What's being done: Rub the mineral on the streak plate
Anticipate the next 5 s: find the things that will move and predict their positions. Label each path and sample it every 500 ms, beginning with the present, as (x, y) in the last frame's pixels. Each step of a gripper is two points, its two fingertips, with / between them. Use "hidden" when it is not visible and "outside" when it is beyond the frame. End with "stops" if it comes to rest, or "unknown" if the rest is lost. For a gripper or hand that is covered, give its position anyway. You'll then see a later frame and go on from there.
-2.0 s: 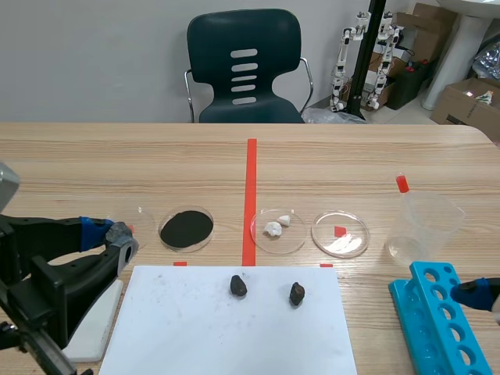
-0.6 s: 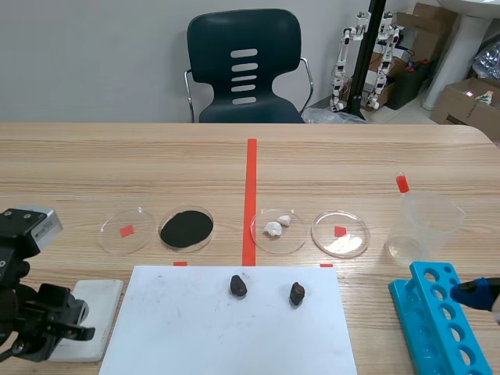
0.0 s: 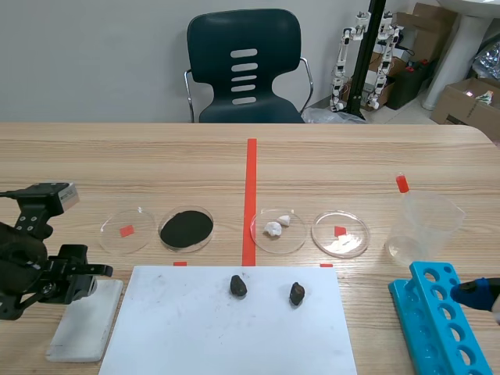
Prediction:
robot's left gripper: (77, 285)/(88, 284) (86, 291)/(97, 290) (86, 287)/(97, 286) (88, 289)/(99, 289) (114, 290)/(124, 288) (76, 289)/(87, 289) (102, 288)/(113, 287) (72, 289)/(84, 289) (98, 290)/(109, 289) (80, 288)/(91, 287) (85, 291)/(96, 290)

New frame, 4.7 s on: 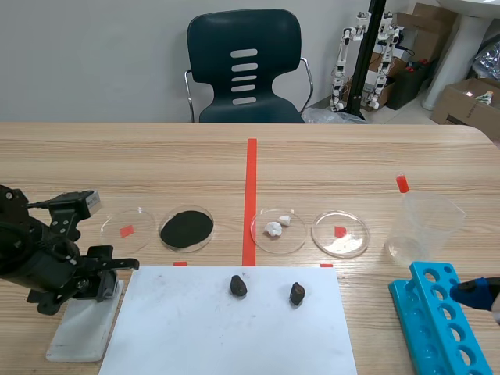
gray mineral rock: hidden hidden hidden (76, 234) (104, 255) (114, 264) (110, 262) stops
robot's left gripper: (102, 289)/(112, 287) (52, 291)/(64, 291) (18, 290)/(32, 290) (36, 235)/(49, 237) (113, 250)/(125, 257) (109, 264)/(120, 271) (104, 261)/(115, 268) stops

